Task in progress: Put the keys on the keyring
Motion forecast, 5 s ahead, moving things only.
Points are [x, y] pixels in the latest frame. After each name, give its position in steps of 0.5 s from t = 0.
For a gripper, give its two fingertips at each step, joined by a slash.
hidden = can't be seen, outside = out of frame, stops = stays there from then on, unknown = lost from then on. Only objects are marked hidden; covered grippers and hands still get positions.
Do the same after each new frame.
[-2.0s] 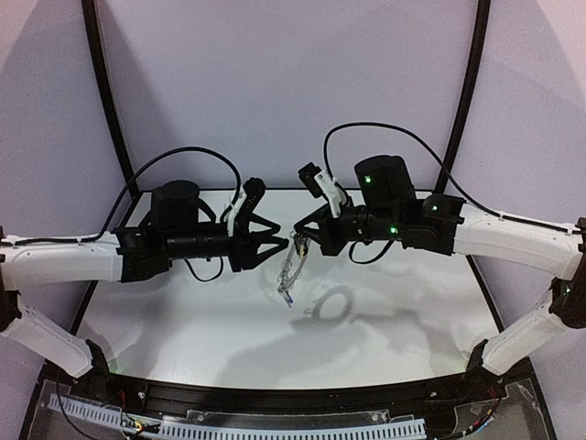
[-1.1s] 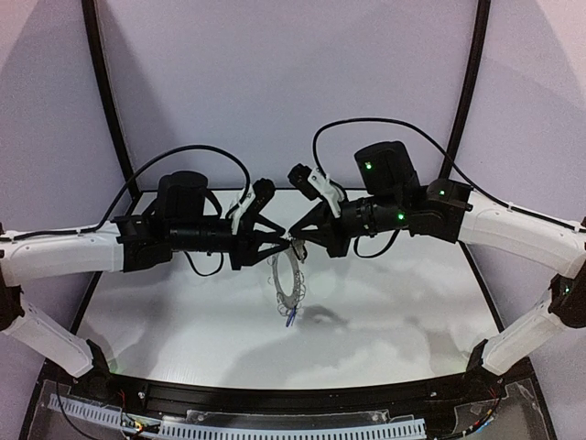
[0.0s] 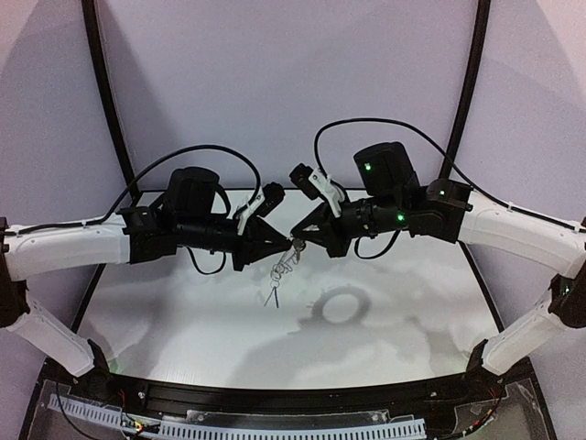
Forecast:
metal keyring disc with small rings: [288, 259] [282, 259] [279, 255] [280, 251] [282, 247] [283, 247] [279, 257] [275, 267] [281, 277] [292, 287] [290, 299]
key with blue tag: [274, 297] [278, 299] [291, 288] [305, 273] [309, 270] [307, 270] [283, 282] [260, 294] [271, 307] [303, 321] [312, 335]
key with black tag: [299, 245] [290, 241] [284, 233] [282, 225] [283, 222] [284, 222] [281, 234] [278, 247] [284, 257] [294, 266] [301, 276]
left gripper: [291, 242]/[291, 245] [285, 238]/[285, 241] [281, 231]/[281, 234] [279, 225]/[279, 227] [280, 221]/[280, 223] [278, 217]/[280, 222] [269, 218]/[279, 231] [259, 219]/[278, 240] [260, 220]/[278, 250] [268, 221]/[280, 260] [285, 229]/[285, 269]
right gripper: [291, 231]/[292, 235] [287, 230]/[287, 233] [282, 225]/[282, 228] [279, 218]/[279, 221] [281, 215]/[281, 217] [282, 213]/[282, 216] [279, 221]/[279, 225] [276, 230]/[277, 233] [280, 240]/[281, 244] [288, 252]/[289, 256] [293, 263]/[295, 266]

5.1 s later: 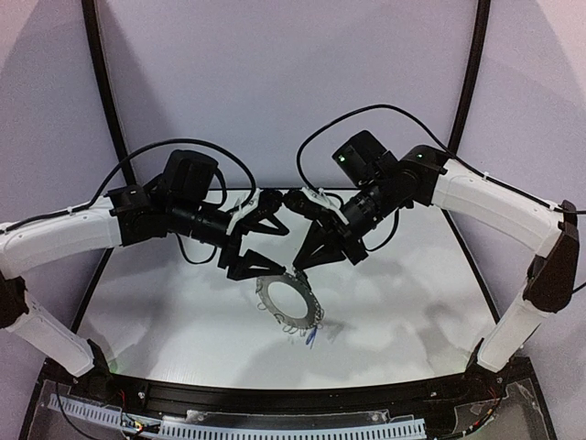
metal keyring disc with small rings: [288, 301] [286, 299] [298, 306] [286, 300] [280, 288] [273, 291] [267, 286] [262, 286] [266, 288] [283, 283] [276, 259]
key with blue tag: [311, 336] [310, 332] [335, 333] [316, 331] [310, 313] [316, 321] [308, 314] [297, 304] [305, 307] [321, 299] [304, 276]
key with black tag: [302, 278] [301, 277] [299, 278] [296, 276] [297, 268] [298, 270] [292, 263] [282, 261] [277, 263] [281, 257] [287, 231]
left gripper: [288, 231]/[286, 270] [294, 248]/[287, 283] [297, 254]/[289, 286] [294, 257]/[289, 282] [291, 270]/[290, 273] [287, 272]/[286, 276] [279, 267]/[278, 270] [273, 267]/[272, 270] [270, 262]/[270, 272] [268, 238]/[273, 266] [260, 220]/[273, 242]
right gripper: [293, 264]/[296, 268] [292, 263]/[294, 267] [291, 266]/[293, 269] [286, 263]/[289, 267] [283, 259]/[285, 263] [290, 258]/[291, 262] [285, 250]/[287, 253] [279, 249]/[281, 253] [276, 254]/[278, 258] [278, 247]/[279, 251] [282, 221]/[283, 225]

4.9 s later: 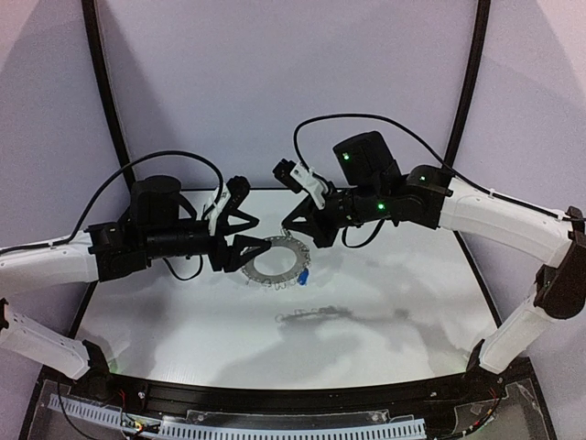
metal keyring disc with small rings: [275, 260] [284, 249] [292, 244] [291, 245] [290, 247] [290, 255] [285, 258] [283, 246] [284, 253] [279, 264] [278, 268]
key with blue tag: [303, 276] [310, 278] [324, 262] [316, 269] [307, 277] [302, 291] [287, 290] [299, 284] [290, 290] [282, 307] [279, 312]
key with black tag: [287, 233] [290, 220] [292, 219] [290, 222] [288, 226] [286, 231] [285, 241] [283, 254] [287, 250] stops
left gripper: [259, 221]/[272, 244] [263, 211]/[277, 233] [268, 213]/[282, 232] [273, 218]/[283, 233] [278, 224]/[284, 233] [281, 231]/[284, 236] [279, 237]/[279, 240] [276, 225]/[276, 228] [276, 228]/[276, 231] [275, 238]/[275, 240] [278, 241]/[278, 244]
right gripper: [282, 223]/[283, 226] [285, 210]/[286, 214] [284, 208]/[285, 212] [282, 211]/[283, 215] [279, 214]/[281, 218] [278, 218]/[279, 221] [279, 225]/[280, 229] [281, 246]/[282, 251] [287, 236]/[288, 239] [284, 233]/[285, 237] [282, 231]/[283, 234]

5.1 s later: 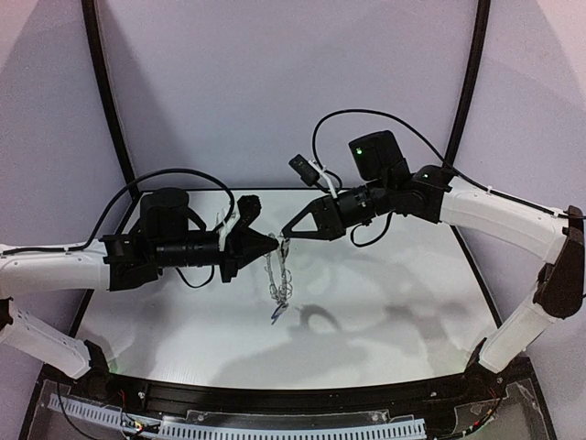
metal keyring disc with small rings: [278, 269] [277, 260] [280, 274] [294, 293] [303, 312] [293, 300] [293, 302] [283, 301] [279, 289] [280, 276] [286, 274]
key with blue tag: [278, 313] [274, 303] [284, 307] [305, 327] [322, 354] [315, 333] [329, 328] [317, 328] [312, 290] [310, 284] [319, 278]
key with black tag: [285, 248] [284, 240] [289, 249] [287, 279] [296, 293] [295, 288] [294, 287] [296, 285] [304, 279] [295, 260] [293, 256]
left gripper: [278, 242]/[278, 245] [277, 234]/[277, 237] [260, 227]/[277, 250] [252, 231]/[267, 272] [294, 250]/[286, 293] [297, 275]/[291, 302] [295, 280]/[292, 298] [296, 283]/[294, 287] [294, 269]/[294, 272] [292, 254]/[291, 258] [288, 272]/[287, 276]
right gripper: [282, 230]/[283, 234] [274, 220]/[275, 224] [272, 236]/[274, 239] [284, 262]/[287, 266] [294, 273]/[297, 278] [293, 271]/[296, 274] [291, 269]/[294, 272] [289, 266]/[291, 270] [293, 264]/[295, 268] [287, 242]/[288, 246] [287, 237]/[288, 241]

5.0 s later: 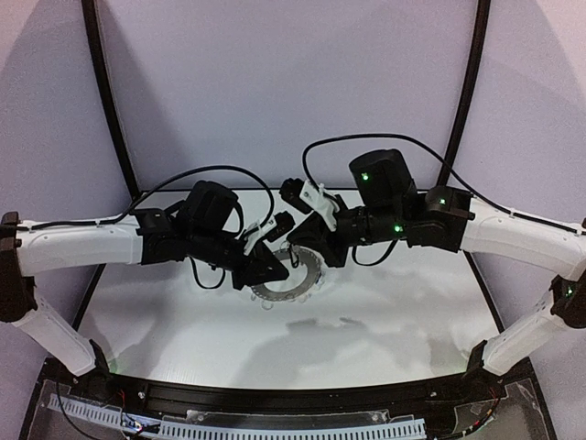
metal keyring disc with small rings: [286, 274] [283, 288] [287, 302] [297, 306] [301, 308] [291, 308] [285, 301] [282, 284] [270, 270] [258, 261] [245, 257]
key with blue tag: [320, 278] [309, 304] [316, 300] [310, 282] [298, 278] [301, 305] [306, 326] [303, 298] [283, 270] [253, 246] [258, 241]
key with black tag: [293, 256] [303, 265] [301, 277] [298, 275] [297, 275] [292, 272] [288, 268] [287, 262] [275, 247] [260, 241] [250, 236]
left gripper: [288, 272]/[287, 276] [277, 269]/[280, 298] [282, 251]/[281, 283] [293, 261]/[291, 276] [294, 272]/[293, 275] [288, 270]/[287, 273] [283, 261]/[282, 264] [280, 245]/[279, 248] [267, 229]/[267, 232] [256, 224]/[256, 227] [248, 217]/[248, 220]
right gripper: [287, 237]/[288, 241] [291, 250]/[293, 254] [289, 263]/[291, 267] [287, 264]/[290, 267] [287, 262]/[289, 266] [286, 262]/[288, 265] [284, 257]/[286, 260] [282, 246]/[283, 249] [272, 234]/[273, 237] [256, 231]/[258, 234] [278, 218]/[270, 231]

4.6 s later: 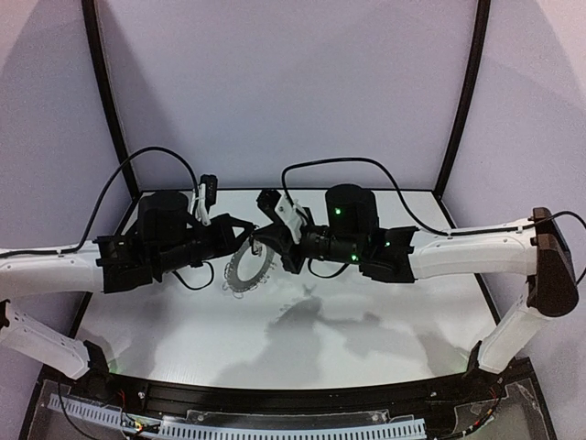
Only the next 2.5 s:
metal keyring disc with small rings: [250, 263] [243, 255] [237, 247] [244, 263] [258, 296] [257, 299]
key with blue tag: [261, 245] [258, 240] [254, 235] [263, 253] [274, 275] [277, 278]
key with black tag: [255, 244] [249, 234] [242, 224] [248, 247] [278, 288] [294, 304]
left gripper: [254, 225]/[254, 227] [246, 215]/[246, 217] [238, 205]/[238, 207] [247, 224]/[247, 227] [279, 256]/[287, 261] [289, 256]/[306, 263]
right gripper: [253, 233]/[255, 236] [286, 214]/[274, 229] [318, 195]/[294, 222] [350, 196]/[317, 222] [377, 208]/[341, 224] [389, 210]/[353, 222]

